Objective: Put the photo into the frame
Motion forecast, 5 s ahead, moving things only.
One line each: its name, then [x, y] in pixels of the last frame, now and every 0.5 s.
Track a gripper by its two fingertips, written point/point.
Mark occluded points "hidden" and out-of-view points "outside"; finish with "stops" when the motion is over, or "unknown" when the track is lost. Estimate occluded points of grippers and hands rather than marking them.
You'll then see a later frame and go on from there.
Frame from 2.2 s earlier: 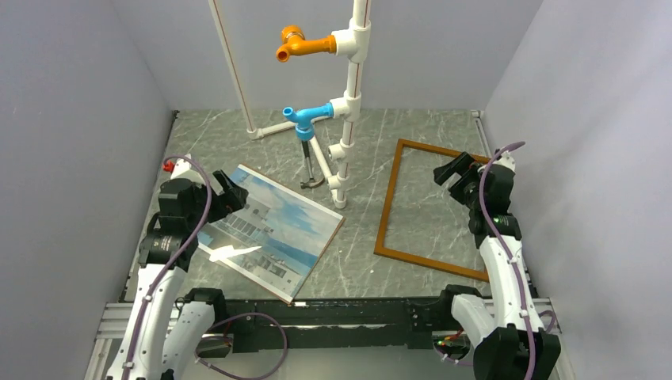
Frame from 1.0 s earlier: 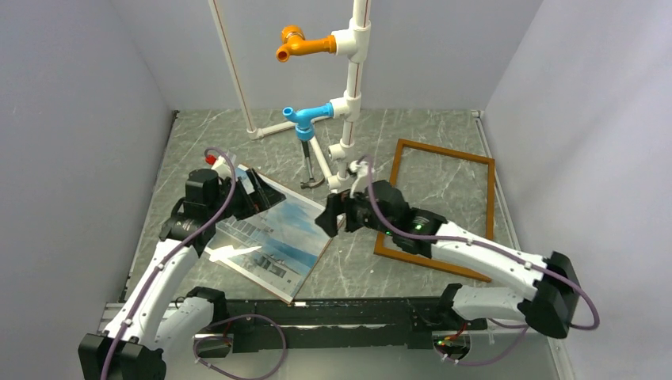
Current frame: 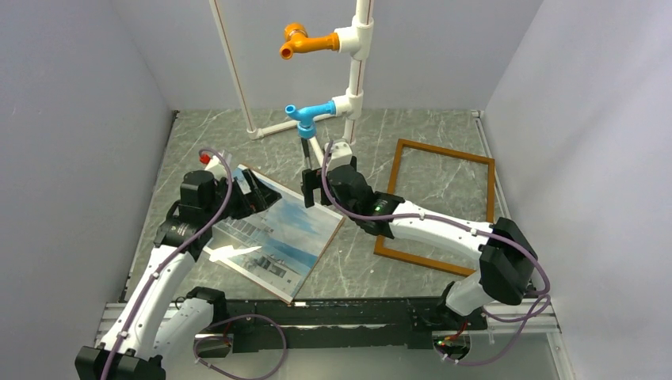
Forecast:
white pipe stand with taps: [319, 96] [325, 93] [326, 92] [327, 91] [336, 89] [348, 90] [355, 92] stops
robot's left gripper: [258, 202]/[280, 195] [267, 151]/[292, 150] [271, 112]/[296, 116] [255, 98]/[279, 100] [259, 117]/[284, 118] [265, 116]/[292, 119] [263, 110]/[292, 116] [265, 107]/[294, 114] [275, 99]/[297, 101] [265, 101]/[287, 103] [263, 111]/[285, 115]
robot's right gripper: [303, 186]/[333, 177] [311, 181]/[341, 172] [311, 178]/[340, 169] [311, 170]/[340, 164] [327, 151]/[357, 151] [344, 143]/[371, 150] [350, 155]/[376, 162] [356, 164]/[381, 170] stops

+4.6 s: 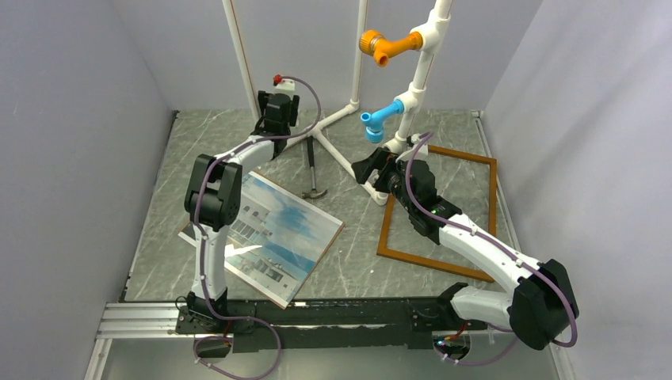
white pipe stand with taps: [356, 94] [352, 93] [340, 92] [328, 91] [311, 89] [292, 89] [279, 90] stops
photo of building and sky: [264, 234] [262, 237] [261, 241] [261, 246] [260, 250] [260, 254] stops
hammer: [313, 169] [311, 172] [307, 175] [303, 177] [298, 179] [294, 179] stops
robot's left gripper: [263, 107]/[285, 110] [261, 113]/[283, 116] [248, 121]/[271, 124] [237, 124]/[260, 126] [224, 131]/[248, 133] [213, 139]/[236, 139] [198, 144]/[222, 141] [198, 146]/[226, 143] [214, 134]/[244, 132] [246, 137]/[273, 141] [270, 149]/[297, 157]
robot's right gripper: [354, 165]/[379, 171] [353, 164]/[378, 170] [349, 162]/[374, 168] [345, 158]/[370, 163] [337, 154]/[362, 157] [329, 146]/[354, 147] [322, 140]/[347, 139] [320, 138]/[345, 136] [319, 145]/[342, 142] [320, 155]/[341, 151] [325, 187]/[346, 184]

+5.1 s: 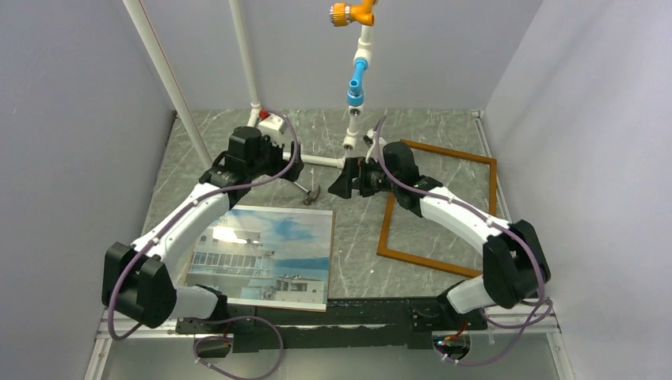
wooden picture frame: [441, 209] [441, 209] [441, 209] [438, 207] [432, 202] [426, 204] [426, 211] [427, 214] stops
robot's left gripper: [276, 155]/[303, 165] [289, 187]/[316, 198] [301, 218]/[329, 232] [301, 219]/[330, 232] [317, 224]/[345, 233] [343, 214]/[367, 218] [371, 208]/[391, 206] [383, 201]/[395, 198] [393, 200]/[396, 198] stops
robot's right gripper: [330, 189]/[350, 185] [359, 210]/[386, 211] [376, 222]/[400, 225] [382, 218]/[385, 219] [379, 210]/[383, 210] [383, 222]/[387, 222] [387, 231]/[390, 231] [390, 237]/[394, 238] [390, 229]/[411, 232] [397, 217]/[430, 220] [380, 231]/[411, 228]

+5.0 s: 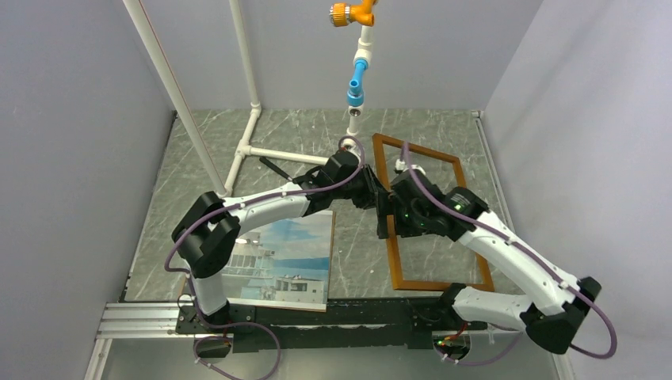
wooden picture frame: [429, 215] [428, 216] [425, 217] [425, 217] [426, 213] [431, 205] [429, 198] [420, 181] [401, 173] stops
robot's left gripper: [390, 202]/[394, 200] [388, 201]/[392, 198] [387, 203]/[390, 201] [387, 203]/[391, 200] [386, 205]/[397, 195] [387, 193]/[400, 184] [356, 184]/[377, 178] [332, 183]/[358, 179] [326, 183]/[353, 179] stops
robot's right gripper: [379, 231]/[411, 228] [374, 236]/[396, 231] [388, 232]/[399, 230] [389, 233]/[398, 231] [391, 223]/[400, 222] [409, 208]/[419, 208] [406, 199]/[416, 199] [409, 173]/[418, 175] [403, 159]/[410, 162] [422, 153]/[428, 156] [442, 173]/[448, 177]

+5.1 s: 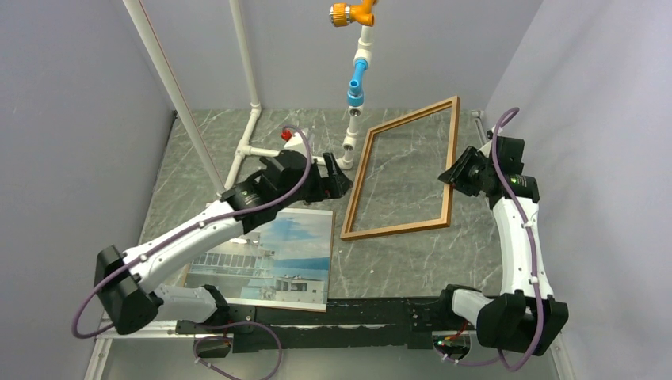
wooden picture frame: [404, 172] [402, 176] [404, 182] [407, 187] [407, 198] [416, 213] [426, 226] stops
robot's left gripper: [324, 186]/[351, 183] [326, 223]/[351, 222] [338, 222]/[343, 222] [346, 228]/[347, 228] [349, 239]/[349, 239] [361, 261]/[362, 261] [370, 279]/[371, 279] [357, 281]/[387, 277] [321, 269]/[347, 258] [303, 268]/[329, 256] [297, 267]/[324, 255]
robot's right gripper: [442, 178]/[448, 181] [441, 190]/[447, 194] [448, 194]/[454, 198] [447, 210]/[461, 220] [441, 209]/[467, 227] [433, 204]/[458, 222] [421, 206]/[445, 223] [390, 222]/[417, 232] [365, 237]/[388, 240] [367, 233]/[373, 232] [371, 228]/[376, 227]

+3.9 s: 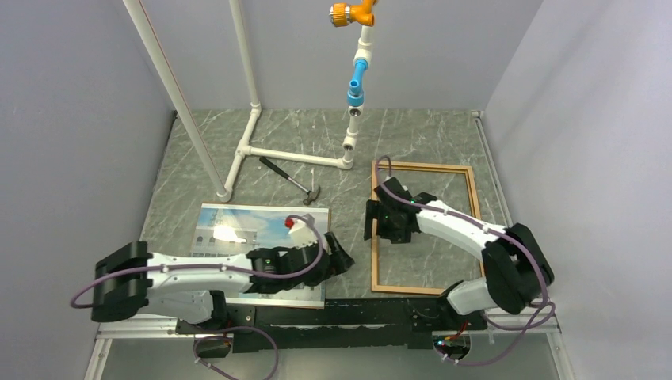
robot's left gripper: [327, 270]/[353, 260] [304, 268]/[331, 256] [297, 267]/[324, 255] [295, 261]/[324, 251] [292, 255]/[323, 252] [276, 264]/[304, 258] [306, 262]/[330, 257] [296, 263]/[319, 258] [251, 246]/[273, 233] [189, 225]/[216, 206] [185, 250]/[205, 225]
robot's right gripper: [366, 236]/[392, 240] [365, 233]/[374, 233] [371, 228]/[376, 228] [362, 225]/[385, 224] [347, 234]/[374, 234] [327, 244]/[351, 247] [326, 244]/[348, 248] [325, 243]/[346, 248] [310, 240]/[330, 245] [303, 238]/[323, 244] [303, 233]/[323, 239]

